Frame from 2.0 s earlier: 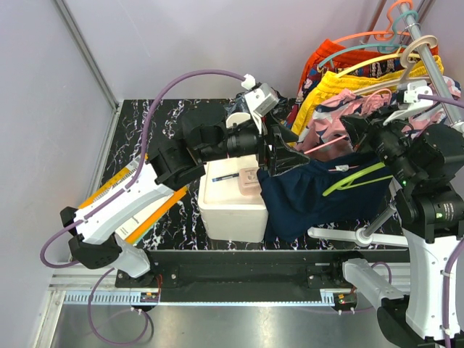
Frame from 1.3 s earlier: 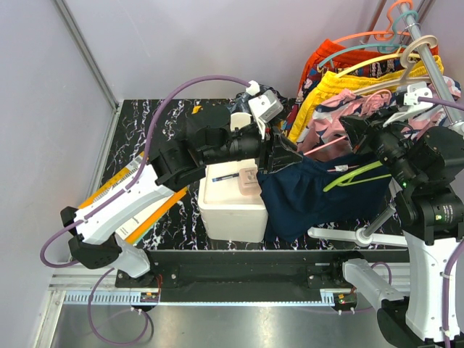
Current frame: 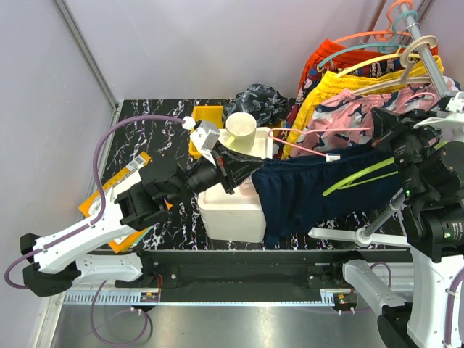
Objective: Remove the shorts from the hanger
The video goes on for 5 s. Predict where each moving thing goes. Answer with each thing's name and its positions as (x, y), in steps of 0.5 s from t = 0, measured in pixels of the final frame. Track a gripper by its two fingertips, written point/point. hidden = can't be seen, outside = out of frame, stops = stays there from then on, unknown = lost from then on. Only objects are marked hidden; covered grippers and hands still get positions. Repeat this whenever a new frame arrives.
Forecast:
navy blue shorts: (323, 189) (319, 198) (314, 209) (313, 220) (312, 230) (312, 231) (312, 231) (312, 231) (312, 231) (312, 231) (311, 228)
pink wire hanger: (357, 138) (364, 135) (371, 134) (374, 141) (374, 146) (370, 140) (366, 137) stops
lime green hanger: (399, 165) (399, 166) (400, 167) (400, 167) (400, 167) (403, 167) (405, 170) (405, 172) (407, 172) (405, 170) (401, 164)
robot's left gripper: (263, 160)/(263, 160) (282, 162)/(282, 162) (315, 166)/(315, 166) (311, 178)/(325, 192) (300, 195)/(313, 218) (293, 203)/(303, 230) (286, 203)/(293, 229) (297, 209)/(304, 234) (293, 212)/(300, 238) (293, 217)/(297, 242) (297, 233)/(297, 235)
robot's right gripper: (378, 106)/(379, 106) (356, 98)/(357, 98) (366, 91)/(366, 91) (380, 98)/(380, 98) (383, 101)/(383, 101) (375, 99)/(375, 99) stops

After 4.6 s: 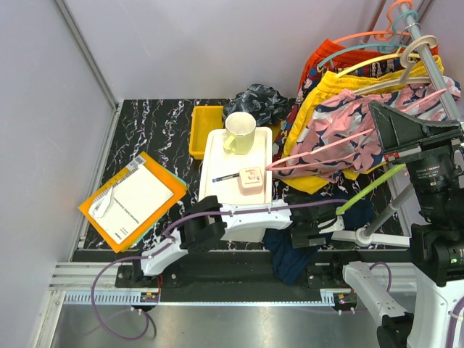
navy blue shorts: (312, 231) (311, 226) (306, 226) (299, 235) (282, 246) (248, 243) (206, 234) (179, 216) (173, 195) (171, 164) (176, 107)
pink wire hanger: (365, 137) (367, 138) (372, 140) (376, 137) (374, 131) (371, 129) (368, 127) (366, 126) (365, 126) (364, 124) (361, 122)
lime green hanger: (405, 169) (399, 161) (395, 157) (394, 157) (397, 157) (396, 156) stops
robot's left gripper: (294, 218)/(298, 241) (297, 231)/(297, 233) (304, 204)/(306, 208) (295, 228)/(296, 231) (274, 231)/(275, 235) (233, 224)/(235, 228) (183, 210)/(185, 213) (157, 196)/(160, 199) (166, 179)/(170, 180) (158, 149)/(161, 149) (153, 72)/(156, 72)
robot's right gripper: (374, 98)/(375, 98) (375, 99)/(376, 99) (391, 96)/(391, 96) (399, 90)/(399, 90) (392, 86)/(392, 86) (385, 85)/(385, 85) (381, 84)/(381, 84) (379, 84)/(379, 84) (375, 84)/(375, 84) (374, 84)/(374, 84) (370, 79)/(370, 79)

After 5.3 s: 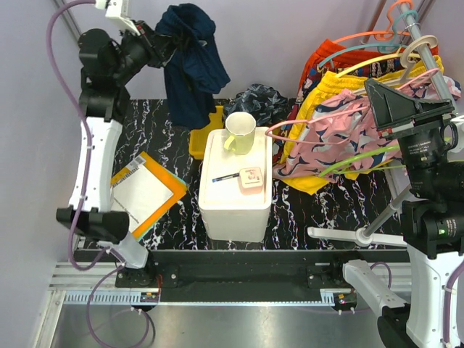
navy blue shorts: (192, 64) (216, 96) (215, 117) (212, 120) stops
pink wire hanger: (360, 121) (358, 120) (354, 121) (345, 122) (340, 129) (345, 140) (345, 140) (343, 125) (369, 114) (405, 133) (400, 152)
lime green hanger: (395, 155) (397, 159) (401, 163) (404, 168) (408, 171) (411, 172) (408, 170) (404, 168) (400, 164) (399, 160) (398, 159)
robot's left gripper: (176, 38)/(179, 38) (210, 80)/(212, 80) (211, 108)/(223, 106) (186, 87)/(204, 88) (211, 94)/(221, 117) (268, 129)/(282, 158) (270, 149)/(271, 151) (272, 139)/(272, 139) (307, 119)/(307, 119) (341, 137)/(341, 137) (335, 156)/(336, 159)
robot's right gripper: (369, 77)/(370, 77) (368, 76)/(368, 76) (364, 76)/(364, 77) (345, 75)/(345, 76) (329, 87)/(330, 87) (334, 99)/(334, 99) (340, 104)/(340, 104) (342, 105)/(369, 105) (434, 115)/(461, 120) outside (422, 128)/(451, 131)

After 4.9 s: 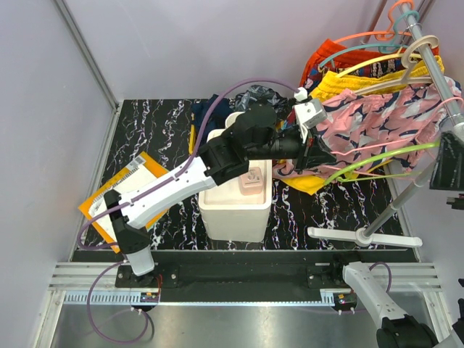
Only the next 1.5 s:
lime green hanger: (398, 159) (399, 159) (411, 165) (413, 165)
robot's left gripper: (337, 158)/(337, 158) (314, 147)/(322, 165) (252, 190)/(256, 217) (223, 235)/(218, 259)
robot's right gripper: (452, 127)/outside (344, 158)/(367, 145) (307, 226)/(311, 210) (302, 234)/(309, 229)

